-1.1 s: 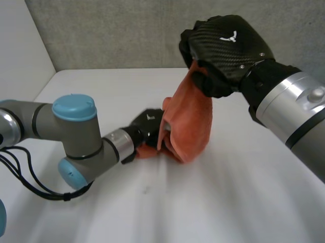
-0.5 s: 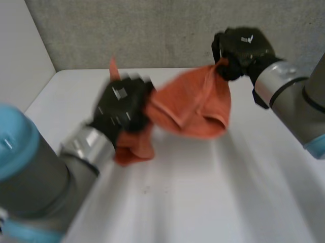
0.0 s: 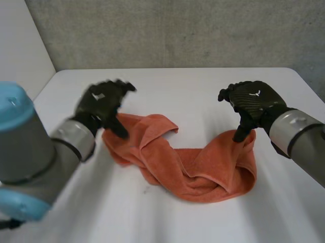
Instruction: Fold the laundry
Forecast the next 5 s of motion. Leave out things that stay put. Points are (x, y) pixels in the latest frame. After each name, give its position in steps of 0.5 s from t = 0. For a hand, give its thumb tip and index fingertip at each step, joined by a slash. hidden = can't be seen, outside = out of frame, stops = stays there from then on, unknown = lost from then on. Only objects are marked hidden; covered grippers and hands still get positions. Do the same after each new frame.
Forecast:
orange towel: (184, 162) (184, 162) (178, 107) (173, 74) (178, 146) (182, 142) (182, 144) (168, 144) (173, 68) (173, 89) (173, 110)
left robot hand: (126, 137)/(135, 90) (135, 151)/(155, 116) (129, 99)/(134, 87) (125, 91)/(128, 77) (149, 181)/(154, 160) (151, 153)/(158, 128) (146, 132)/(154, 106) (117, 107)/(121, 95) (98, 22)/(101, 13) (105, 92)/(111, 68) (111, 163)/(121, 123)
right robot hand: (236, 140)/(220, 100) (223, 183)/(205, 144) (227, 107)/(219, 93) (231, 41)/(229, 33) (222, 86)/(217, 74) (227, 69)/(222, 55) (230, 72)/(223, 57) (232, 112)/(224, 102) (258, 7)/(254, 4) (248, 31)/(244, 23) (238, 56)/(233, 42)

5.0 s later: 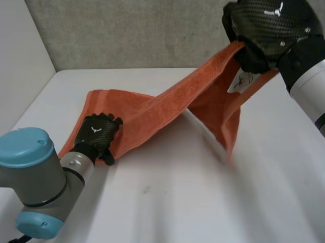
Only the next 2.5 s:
orange towel: (173, 110) (187, 113) (184, 126) (183, 131) (183, 133) (183, 134)
left robot hand: (111, 163)/(121, 123) (113, 166)/(120, 133) (102, 177)/(109, 147) (98, 172)/(103, 148) (96, 163)/(100, 146) (95, 155)/(97, 144)
right robot hand: (238, 56)/(233, 42) (245, 37)/(239, 22) (242, 54)/(237, 41) (239, 64)/(235, 51) (238, 68)/(233, 56) (237, 72)/(232, 60)

